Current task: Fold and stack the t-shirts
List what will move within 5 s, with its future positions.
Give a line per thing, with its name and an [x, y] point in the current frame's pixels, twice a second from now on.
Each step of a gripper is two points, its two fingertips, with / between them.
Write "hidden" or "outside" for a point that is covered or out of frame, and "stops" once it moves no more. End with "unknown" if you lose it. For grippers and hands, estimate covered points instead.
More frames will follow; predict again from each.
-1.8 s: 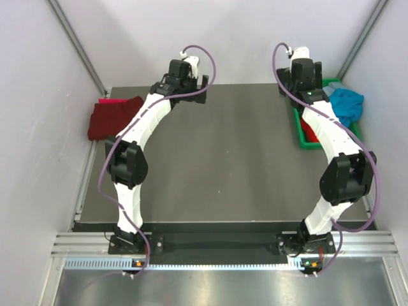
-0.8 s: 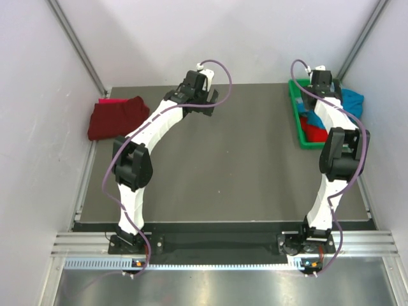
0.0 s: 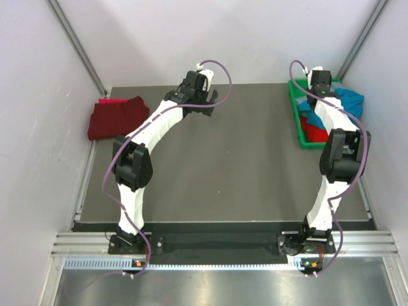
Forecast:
turquoise t-shirt: [333, 108] [282, 103] [254, 111] [244, 113] [235, 114] [235, 125] [237, 131] [237, 131] [237, 131] [237, 131] [240, 130]
robot's left gripper: [189, 103]/[208, 109] [144, 96]/[165, 97] [148, 97]/[168, 99] [140, 97]/[161, 98] [134, 95]/[155, 97] [137, 96]/[158, 98] [151, 108]/[172, 108] [161, 122]/[179, 122] [163, 120]/[181, 120] [163, 120]/[182, 120] [162, 115]/[181, 114]
robot's right gripper: [322, 105]/[322, 105] [276, 64]/[276, 64] [263, 66]/[263, 66] [222, 64]/[222, 64] [242, 36]/[242, 36] [270, 143]/[284, 147] [237, 95]/[249, 94] [223, 114]/[235, 113] [225, 110]/[236, 108] [231, 113]/[231, 113] [236, 96]/[236, 96]

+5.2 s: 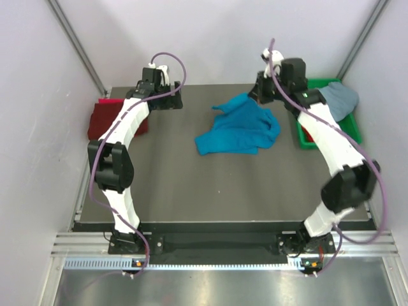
turquoise t-shirt: [242, 129] [241, 136] [249, 136] [249, 136] [249, 136] [249, 136] [248, 131] [248, 117] [250, 103] [244, 96] [248, 99]
robot's left gripper: [163, 107]/[182, 106] [164, 107]/[182, 105] [164, 107]/[182, 105] [164, 109]/[182, 108] [164, 115]/[182, 114] [164, 115]/[182, 114] [164, 115]/[182, 113] [172, 111]/[189, 110] [186, 118]/[199, 114] [184, 110]/[197, 106] [201, 126]/[214, 131]
robot's right gripper: [248, 96]/[248, 96] [266, 150]/[266, 150] [287, 128]/[303, 130] [243, 107]/[253, 102] [235, 112]/[243, 106] [234, 120]/[240, 114] [239, 118]/[239, 118] [246, 78]/[246, 78] [264, 50]/[264, 50] [250, 16]/[250, 16] [272, 22]/[272, 22]

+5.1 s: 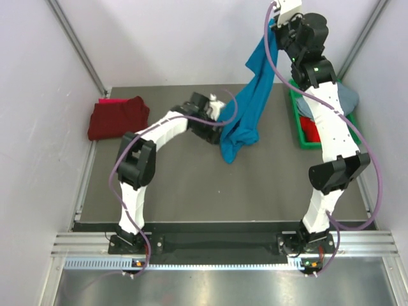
robot's left gripper: [206, 136]/[219, 143] [207, 133]/[219, 145] [214, 126]/[224, 136] [220, 130]/[230, 139] [219, 135]/[227, 142] [219, 131]/[228, 138] [221, 133]/[226, 137] [218, 134]/[225, 140] [219, 131]/[227, 137] [223, 124]/[232, 130] [224, 129]/[233, 135]
robot's right gripper: [277, 25]/[277, 25] [273, 29]/[273, 29] [276, 29]/[276, 29] [280, 29]/[280, 29] stops

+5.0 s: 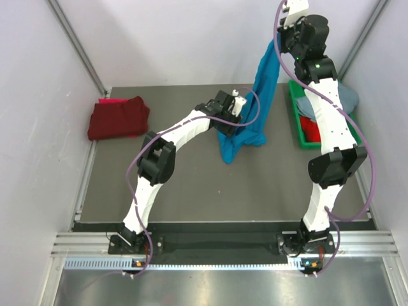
turquoise t-shirt: [252, 108] [252, 108] [252, 108] [250, 106] [250, 107] [251, 107] [251, 107] [251, 107] [251, 107] [236, 111] [248, 117]
robot's left gripper: [224, 129]/[233, 135] [225, 131]/[231, 135] [228, 133]/[228, 133] [224, 123]/[224, 123] [223, 124]/[228, 128] [228, 131]/[233, 135] [226, 135]/[231, 139] [225, 137]/[227, 138] [223, 135]/[223, 135] [194, 93]/[194, 93] [179, 95]/[179, 95]
robot's right gripper: [281, 32]/[281, 32] [281, 32]/[281, 32] [281, 31]/[281, 31] [279, 31]/[279, 31] [279, 31]/[279, 31] [279, 31]/[279, 31] [279, 31]/[279, 31] [280, 31]/[280, 31] [280, 30]/[280, 30] [283, 34]/[283, 34] [309, 34]/[309, 34]

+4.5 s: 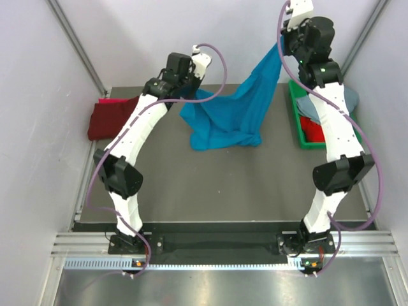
turquoise t-shirt: [235, 112] [249, 117] [255, 135] [241, 159] [220, 152] stops
robot's left gripper: [194, 92]/[194, 92] [177, 94]/[177, 94] [141, 88]/[141, 88] [168, 124]/[168, 124] [170, 107]/[170, 107] [157, 100]/[167, 107] [183, 118]/[191, 124] [187, 143]/[193, 145] [196, 143]/[202, 146] [185, 165]/[190, 167] [183, 170]/[188, 172]
robot's right gripper: [284, 34]/[284, 34] [312, 37]/[312, 37] [389, 70]/[389, 70] [293, 77]/[293, 77] [265, 79]/[265, 79] [265, 78]/[265, 78] [262, 80]/[262, 80] [262, 79]/[262, 79] [264, 76]/[264, 76] [261, 92]/[275, 90] [255, 140]/[267, 143]

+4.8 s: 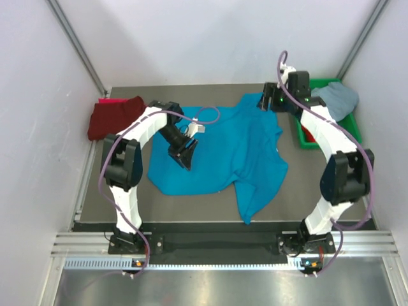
robot's left gripper: [185, 168]/[190, 170] [179, 172]/[184, 173] [171, 168]/[177, 167] [165, 159]/[171, 159] [156, 139]/[163, 141] [137, 148]/[144, 148] [148, 131]/[155, 130] [167, 128]/[174, 127] [157, 131]/[167, 132] [164, 153]/[173, 152] [166, 168]/[174, 166]
robot's right gripper: [259, 106]/[272, 107] [254, 156]/[267, 160] [267, 143]/[279, 148] [274, 137]/[286, 141] [281, 123]/[293, 127] [267, 125]/[280, 128] [265, 97]/[277, 99] [259, 105]/[271, 106] [263, 124]/[275, 124] [262, 153]/[274, 152] [263, 162]/[275, 164]

